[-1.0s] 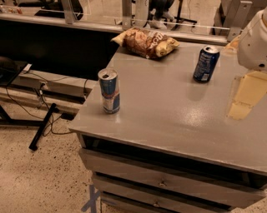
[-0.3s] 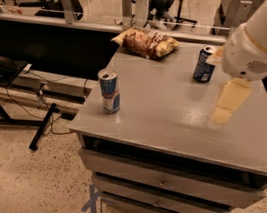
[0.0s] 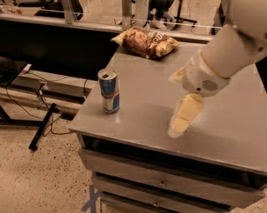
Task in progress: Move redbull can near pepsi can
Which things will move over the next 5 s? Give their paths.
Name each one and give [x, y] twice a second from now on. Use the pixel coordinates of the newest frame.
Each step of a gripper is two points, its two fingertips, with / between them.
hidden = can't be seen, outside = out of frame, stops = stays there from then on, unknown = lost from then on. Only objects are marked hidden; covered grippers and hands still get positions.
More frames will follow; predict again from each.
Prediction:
slim blue and silver Red Bull can: [109, 91] [109, 91] [109, 91] [109, 91] [109, 91] [102, 93] [103, 90] [106, 85] [110, 80] [142, 54] [179, 42]
robot gripper with yellow fingers: [173, 134]/[170, 79] [150, 132]/[149, 80] [133, 124]/[137, 76] [122, 120]/[130, 73] [109, 119]/[119, 74] [93, 105]/[103, 79] [90, 95]/[100, 78] [94, 88]/[105, 73] [98, 81]/[109, 68] [130, 56]/[144, 41] [165, 43]/[184, 29]

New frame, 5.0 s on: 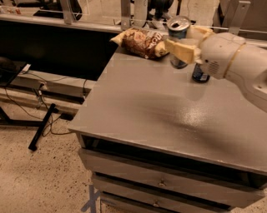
slim blue and silver Red Bull can: [179, 42] [202, 40] [213, 32] [222, 37] [231, 42] [234, 45] [232, 52] [228, 62] [225, 68] stops
robot gripper with yellow fingers: [165, 43]/[184, 29] [188, 38]/[207, 28] [200, 30]/[220, 21] [209, 33]/[229, 26] [218, 35]/[238, 30] [222, 37]/[241, 34] [221, 45]/[240, 42] [219, 55]/[237, 52] [217, 62]/[235, 59] [210, 64]/[237, 61] [212, 66]/[247, 56]

